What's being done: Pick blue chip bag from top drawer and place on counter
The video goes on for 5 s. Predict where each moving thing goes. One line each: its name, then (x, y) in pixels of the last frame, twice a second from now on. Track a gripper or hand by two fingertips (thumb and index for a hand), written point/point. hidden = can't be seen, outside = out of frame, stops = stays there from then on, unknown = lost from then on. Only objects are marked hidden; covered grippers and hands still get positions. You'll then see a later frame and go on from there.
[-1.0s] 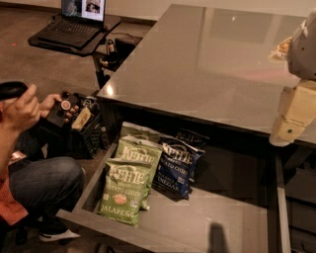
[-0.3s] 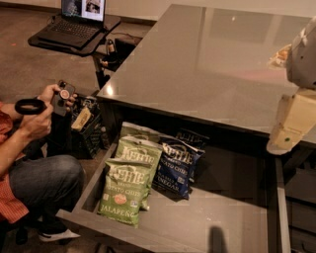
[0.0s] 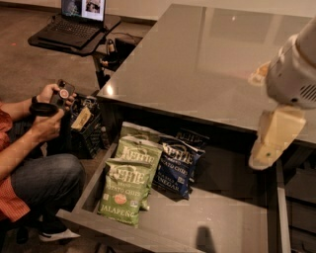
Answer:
robot gripper: (258, 167)/(250, 81) (237, 184)/(227, 101) (228, 194)/(216, 114) (205, 200)/(202, 129) (187, 196)/(191, 138) (182, 194)/(187, 139) (178, 193)/(184, 140) (176, 185)/(182, 137) (175, 185)/(182, 139) (174, 183)/(181, 138) (171, 181)/(177, 137)
hand on the left: (51, 114)/(63, 110) (52, 112)/(64, 106) (48, 106)/(60, 99) (48, 104)/(61, 96) (29, 114)/(45, 104) (39, 110)/(53, 103) (49, 107)/(61, 101) (52, 113)/(64, 108) (54, 114)/(67, 110) (58, 113)/(70, 109) (63, 114)/(76, 110)

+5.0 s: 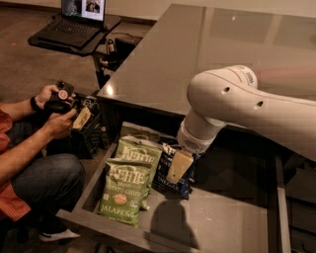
blue chip bag: (176, 166) (176, 166) (176, 167) (175, 172) (175, 175) (178, 175) (184, 172) (190, 171) (192, 171) (192, 167) (192, 164)
robot gripper: (171, 181)/(177, 137) (168, 182)/(174, 138) (166, 185)/(172, 141) (170, 179)/(174, 151) (173, 170)/(175, 161) (176, 168)/(178, 164) (183, 167)/(184, 162) (188, 166)/(189, 161) (191, 166)/(192, 161) (191, 162)/(193, 157) (191, 159)/(193, 154)
hand on the left: (63, 114)/(76, 110) (67, 115)/(78, 112) (68, 116)/(78, 115) (61, 114)/(73, 112) (57, 112)/(68, 109) (40, 114)/(52, 110) (21, 115)/(34, 113) (6, 104)/(17, 100) (1, 97)/(10, 94) (1, 94)/(12, 94) (1, 91)/(14, 94)

